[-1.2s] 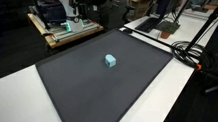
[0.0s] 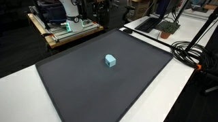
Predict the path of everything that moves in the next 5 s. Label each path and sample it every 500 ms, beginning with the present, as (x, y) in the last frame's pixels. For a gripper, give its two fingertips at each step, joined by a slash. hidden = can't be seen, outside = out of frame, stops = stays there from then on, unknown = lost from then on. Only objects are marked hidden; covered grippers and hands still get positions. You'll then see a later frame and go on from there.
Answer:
gripper: (97, 20)/(107, 16) (103, 32)/(113, 28) (102, 39)/(111, 36) (99, 48)/(110, 44) (101, 55)/(112, 51) (101, 59)/(112, 55) (104, 60)/(112, 56) (107, 60)/(111, 58) (105, 61)/(113, 57) (105, 61)/(115, 56) (108, 62)/(114, 60)

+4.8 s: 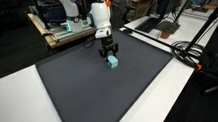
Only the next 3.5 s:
light blue pencil sharpener: (113, 62) (112, 61) (111, 58) (111, 55) stops
gripper: (107, 62)/(115, 59) (108, 62)/(114, 60) (107, 59)/(113, 57) (106, 56)/(112, 53) stops

